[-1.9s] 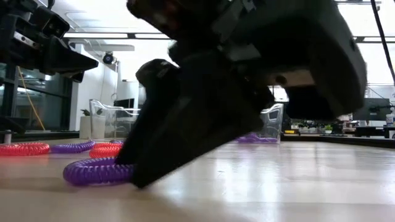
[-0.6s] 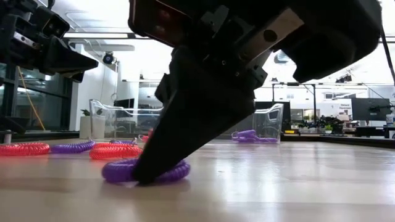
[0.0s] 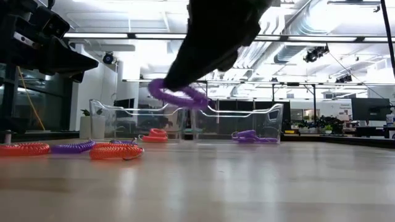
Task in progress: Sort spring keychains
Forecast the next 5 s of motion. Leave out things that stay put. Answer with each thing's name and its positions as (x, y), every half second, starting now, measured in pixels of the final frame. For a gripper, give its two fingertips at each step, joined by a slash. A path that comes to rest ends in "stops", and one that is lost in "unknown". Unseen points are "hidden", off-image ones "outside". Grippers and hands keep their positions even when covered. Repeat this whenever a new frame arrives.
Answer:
purple spring keychain: (178, 94) (223, 89) (238, 88) (238, 107) (238, 127) (238, 139) stops
robot's right gripper: (165, 92)/(165, 92) (215, 86)/(215, 86) (232, 84)/(232, 84) (235, 88)/(239, 90) (234, 78)/(241, 82) (258, 48)/(260, 49) (272, 45)/(273, 45) (295, 71)/(295, 71) (312, 75)/(312, 75) (316, 61)/(316, 61) (320, 64)/(320, 64)

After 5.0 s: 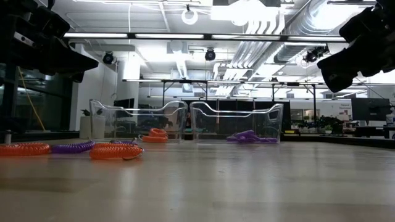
robot's left gripper: (93, 65)/(93, 65) (93, 65)/(93, 65) (93, 65)/(93, 65) (93, 65)/(93, 65) (93, 64)/(93, 64) (85, 65)/(85, 65) (96, 66)/(96, 65) (79, 71)/(79, 71) (46, 90)/(46, 90) (40, 107)/(38, 102) (30, 133)/(21, 130)
robot's right gripper: (320, 64)/(320, 64) (318, 74)/(318, 74) (316, 76)/(316, 76) stops

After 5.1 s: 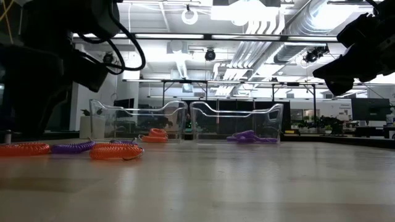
orange spring keychain: (22, 149) (22, 149) (23, 149) (23, 148) (23, 140) (47, 100) (101, 74) (132, 87) (138, 114) (142, 127) (131, 132)
robot's left gripper: (33, 136)/(24, 134) (35, 150)/(22, 152) (35, 151)/(26, 153) (31, 151)/(28, 152) (27, 139)/(26, 139) (51, 97)/(51, 96) (111, 68)/(111, 67) (134, 85)/(134, 86) (140, 111)/(140, 111) (140, 112)/(142, 115) (138, 106)/(139, 110)

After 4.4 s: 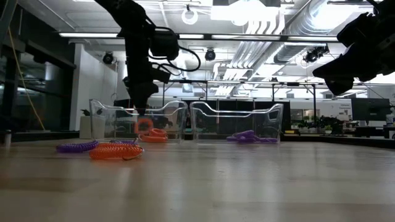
orange spring keychain: (144, 126) (134, 131) (123, 136) (119, 138) stops
purple spring keychain: (123, 144) (123, 144) (123, 144) (123, 144) (123, 144) (123, 144) (125, 144) (128, 142) (134, 132) (168, 95) (194, 67)
robot's left gripper: (140, 112)/(142, 114) (138, 108)/(140, 113) (126, 91)/(129, 92) (115, 110)/(122, 109) (116, 132)/(123, 133) (117, 144)/(124, 147) (121, 146)/(124, 146) (121, 146)/(122, 146) (129, 133)/(129, 133) (169, 90)/(169, 90) (194, 67)/(194, 67)

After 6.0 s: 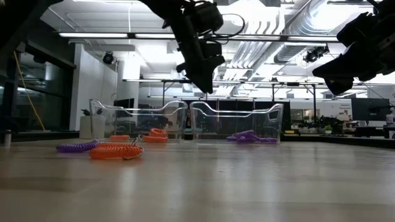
purple spring keychain: (207, 102) (210, 133) (210, 139) stops
purple spring keychain: (77, 147) (77, 147) (77, 147) (77, 147) (77, 147) (77, 147) (77, 147) (77, 147) (77, 147) (83, 142) (96, 127)
robot's left gripper: (206, 91)/(210, 92) (202, 91)/(210, 91) (191, 76)/(194, 75) (168, 74)/(169, 74) (121, 83)/(122, 83) (63, 112)/(63, 112) (66, 136)/(64, 136) (74, 146)/(75, 148) (64, 157)/(63, 160) (62, 159)/(62, 160) (74, 142)/(74, 142)

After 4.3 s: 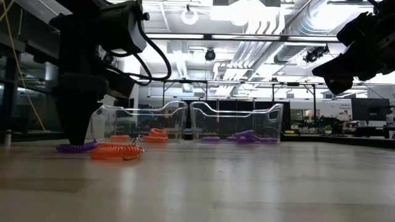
purple spring keychain: (77, 147) (91, 133) (115, 106) (155, 87) (196, 67) (212, 79) (218, 94) (237, 125) (242, 132) stops
robot's left gripper: (62, 159)/(61, 160) (63, 158)/(63, 158) (117, 106)/(117, 106) (176, 62)/(176, 62) (195, 65)/(195, 65) (211, 77)/(211, 77) (221, 88)/(222, 88) (218, 91)/(226, 89) (214, 77)/(222, 74) (202, 73)/(205, 72) (177, 70)/(179, 69)

